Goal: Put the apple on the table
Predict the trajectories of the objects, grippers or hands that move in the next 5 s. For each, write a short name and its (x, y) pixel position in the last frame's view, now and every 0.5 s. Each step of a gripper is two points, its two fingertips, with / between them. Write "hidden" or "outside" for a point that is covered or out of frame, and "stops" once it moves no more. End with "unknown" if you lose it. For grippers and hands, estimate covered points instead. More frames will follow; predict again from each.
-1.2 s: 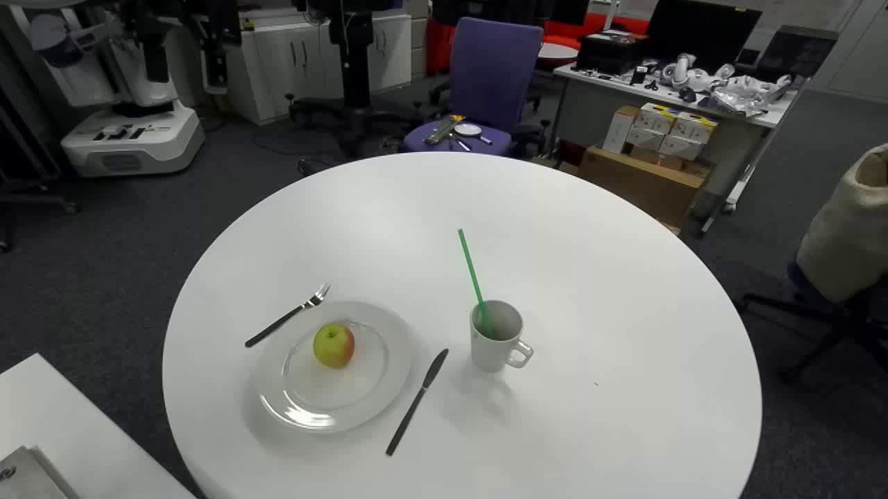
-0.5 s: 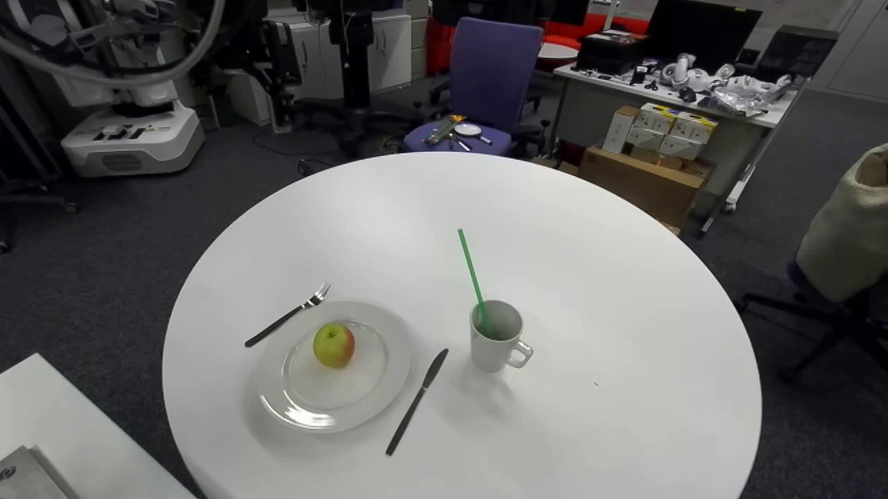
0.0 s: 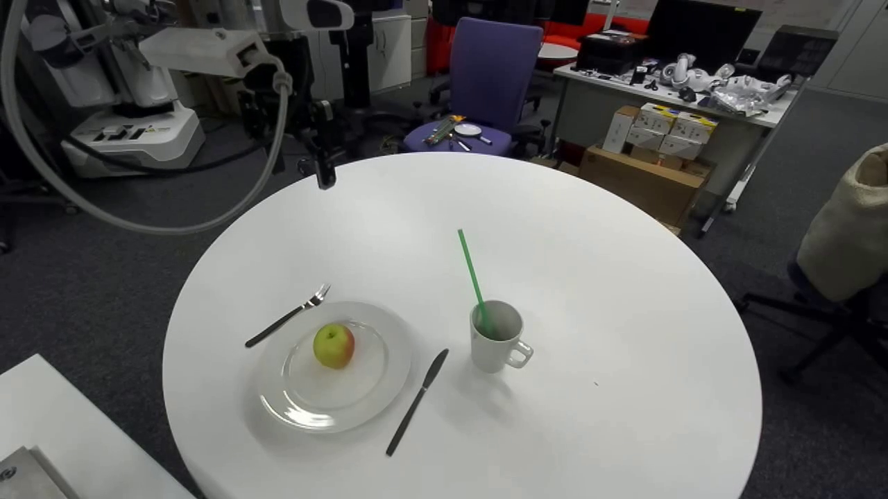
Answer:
gripper: (330, 187)/(284, 174) (329, 190)/(283, 176) (331, 211)/(286, 196) (350, 280)/(309, 260) (359, 310)/(320, 289) (364, 332)/(325, 310) (364, 332)/(325, 311) (356, 343)/(318, 322) (354, 356)/(316, 335) (351, 357)/(322, 341) (351, 356)/(322, 340)

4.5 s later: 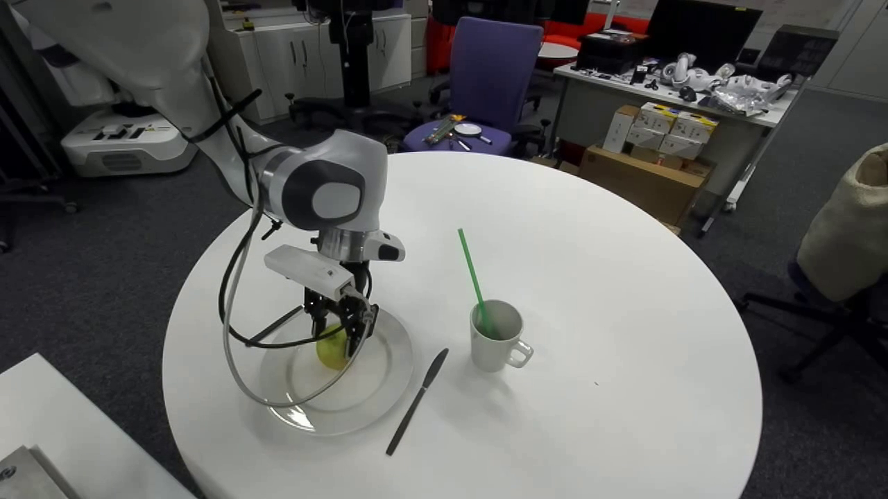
green-red apple: (336, 348) (333, 337) (328, 322) (308, 284) (286, 263) (279, 264) (275, 268) (258, 258) stops
gripper: (351, 357)/(322, 341) (351, 356)/(322, 341) (343, 331)/(314, 319) (321, 286)/(294, 280) (300, 264)/(270, 262) (296, 266)/(263, 267) (294, 267)/(261, 271) (277, 255)/(245, 262) (278, 248)/(241, 257) (288, 247)/(246, 255) (263, 231)/(215, 229)

